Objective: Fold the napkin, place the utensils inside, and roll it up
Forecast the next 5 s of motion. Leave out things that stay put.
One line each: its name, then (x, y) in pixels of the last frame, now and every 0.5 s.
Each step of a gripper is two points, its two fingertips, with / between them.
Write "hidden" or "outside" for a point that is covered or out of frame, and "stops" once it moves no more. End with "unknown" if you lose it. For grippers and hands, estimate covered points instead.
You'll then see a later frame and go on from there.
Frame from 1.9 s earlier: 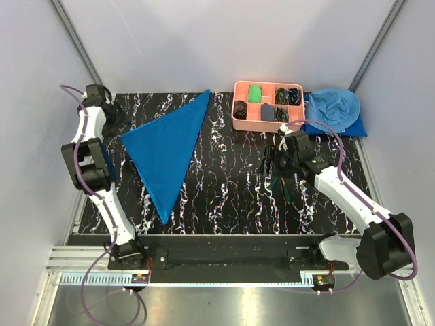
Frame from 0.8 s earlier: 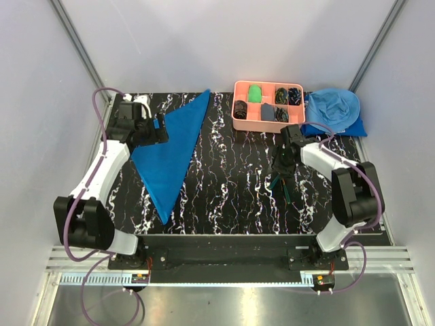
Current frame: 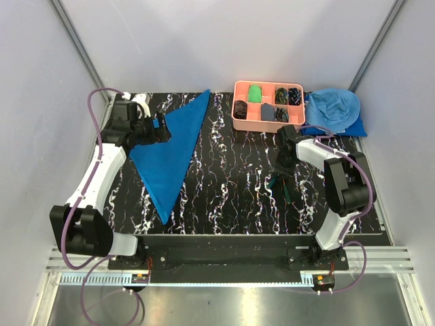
gold spoon with green handle: (279, 173) (277, 171) (227, 162) (190, 153) (178, 150) stops
gold fork with green handle: (283, 181) (281, 181) (281, 181) hidden hidden hidden (281, 181) (281, 181) (281, 181) (276, 182) (258, 182)
robot's left gripper: (150, 138)/(170, 135) (147, 137)/(166, 134) (146, 137)/(166, 133) (146, 136)/(166, 132) (147, 136)/(167, 132) (148, 136)/(168, 132) (145, 133)/(166, 129) (144, 134)/(165, 130) (144, 134)/(165, 130) (144, 135)/(165, 130) (141, 140)/(163, 136)
robot's right gripper: (274, 176)/(278, 178) (275, 177)/(275, 177) (230, 166)/(230, 166) (185, 156)/(185, 156) (178, 155)/(178, 155) (174, 154)/(180, 156) (189, 154)/(199, 155) (271, 171)/(285, 176) (277, 187)/(291, 191) (281, 190)/(284, 192) (260, 194)/(260, 194)

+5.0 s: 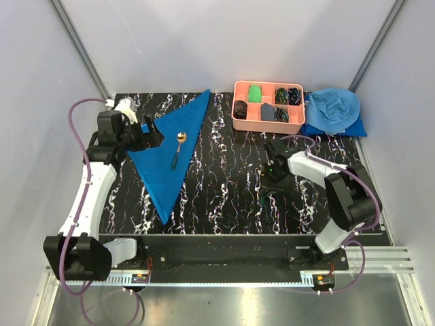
blue napkin: (166, 151) (166, 151) (166, 151) (166, 151) (166, 151) (166, 151) (166, 151) (166, 151) (166, 151) (167, 150) (177, 150)
gold spoon with green handle: (178, 151) (178, 151) (178, 151) (177, 151) (177, 151) (177, 151) (177, 151) (177, 151) (177, 151) (179, 150) (190, 147)
gold fork with green handle: (264, 185) (203, 159) (181, 155) (179, 154) (181, 152) (182, 151) (183, 151) (183, 151) (183, 151) (184, 149) (194, 145)
robot's left gripper: (141, 140)/(163, 136) (141, 140)/(163, 136) (143, 139)/(164, 135) (142, 139)/(162, 134) (142, 139)/(162, 134) (142, 139)/(163, 134) (146, 156)/(165, 150) (145, 171)/(164, 163) (144, 171)/(163, 163) (144, 171)/(163, 163) (156, 178)/(174, 171)
robot's right gripper: (263, 194)/(263, 194) (203, 167)/(203, 167) (182, 165)/(182, 165) (178, 163)/(178, 163) (180, 161)/(180, 161) (177, 156)/(185, 157) (188, 160)/(196, 160) (187, 169)/(192, 170) (185, 170)/(189, 171) (186, 170)/(186, 170) (202, 163)/(202, 163)

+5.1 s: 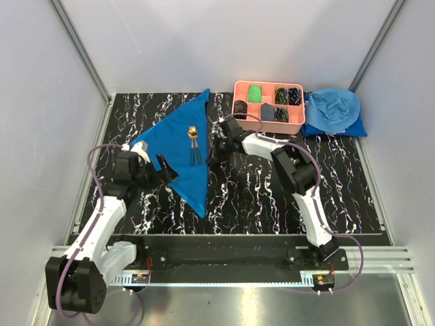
blue napkin: (179, 151) (189, 154) (189, 154) (190, 157) (190, 158) (190, 158) (190, 158) (190, 158) (190, 157) (189, 156) (189, 150)
gold spoon with green handle: (192, 147) (203, 151) (203, 151) (203, 153) (203, 154) (203, 154) (203, 154) (203, 154) (204, 155) (205, 158) (205, 158)
gold fork with green handle: (196, 145) (207, 149) (207, 149) (208, 152) (208, 153) (208, 153) (208, 153) (208, 153) (208, 154) (210, 157) (210, 157)
robot's left gripper: (160, 181)/(178, 175) (172, 169)/(191, 164) (155, 148)/(174, 142) (155, 149)/(174, 143) (155, 150)/(174, 145) (156, 150)/(175, 145) (157, 150)/(176, 145) (158, 149)/(176, 144) (158, 149)/(176, 144) (157, 149)/(175, 143) (156, 149)/(173, 143)
robot's right gripper: (207, 163)/(207, 163) (221, 171)/(229, 172) (215, 204)/(216, 204) (212, 212)/(213, 212) (210, 211)/(218, 211) (217, 219)/(225, 219) (215, 221)/(222, 222) (213, 222)/(217, 223) (218, 226)/(218, 226) (210, 206)/(210, 206) (211, 163)/(211, 163)

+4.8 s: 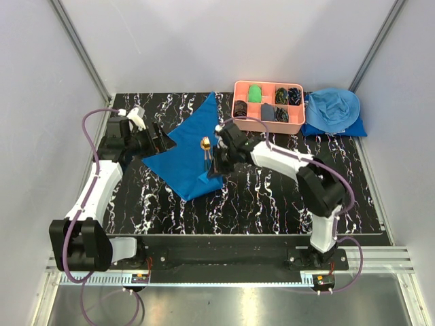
robot's right gripper: (209, 177)/(209, 177) (213, 153)/(213, 153) (212, 147)/(212, 147) (212, 144)/(212, 144) (207, 138)/(214, 140) (210, 135)/(220, 138) (212, 140)/(222, 142) (214, 146)/(223, 148) (217, 147)/(222, 149) (218, 148)/(218, 148) (210, 159)/(210, 159)

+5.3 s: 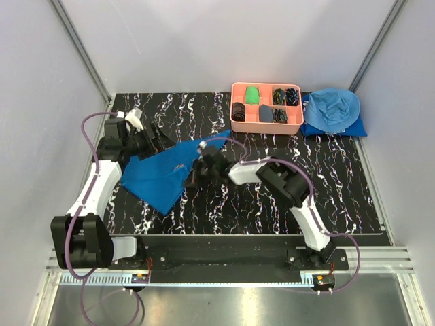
blue napkin: (167, 170) (158, 177) (158, 177) (158, 177) (158, 177) (158, 177) (158, 177) (151, 182) stops
robot's left gripper: (159, 150)/(175, 143) (157, 149)/(173, 142) (158, 149)/(173, 142) (158, 149)/(173, 142) (158, 148)/(174, 142) (159, 148)/(174, 141) (157, 147)/(173, 141) (140, 143)/(157, 135) (130, 141)/(147, 133) stops
robot's right gripper: (184, 185)/(184, 185) (188, 188)/(195, 190) (222, 156)/(226, 159) (219, 144)/(225, 148) (220, 140)/(224, 142) (223, 141)/(223, 141) (215, 132)/(215, 132) (154, 165)/(154, 165) (142, 192)/(142, 192) (140, 205)/(140, 205) (141, 213)/(141, 213)

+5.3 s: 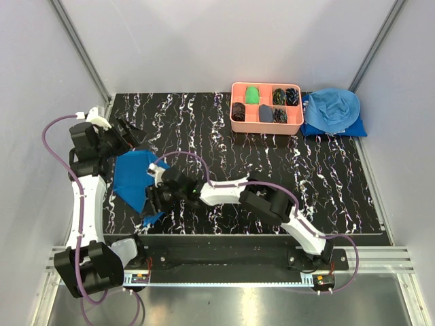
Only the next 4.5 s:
blue napkin: (149, 185) (149, 185) (149, 185) (149, 185) (153, 184) (177, 182) (205, 180) (210, 180) stops
robot's left gripper: (129, 141)/(146, 132) (129, 142)/(146, 133) (130, 144)/(146, 134) (131, 145)/(147, 135) (131, 145)/(148, 135) (142, 146)/(158, 138) (168, 180)/(183, 173) (179, 208)/(187, 202) (185, 210)/(191, 205) (184, 210)/(188, 207)
robot's right gripper: (141, 216)/(149, 212) (174, 171)/(185, 166) (182, 177)/(189, 174) (182, 181)/(187, 179) (184, 182)/(184, 182) (212, 190)/(212, 190) (240, 201)/(240, 201) stops

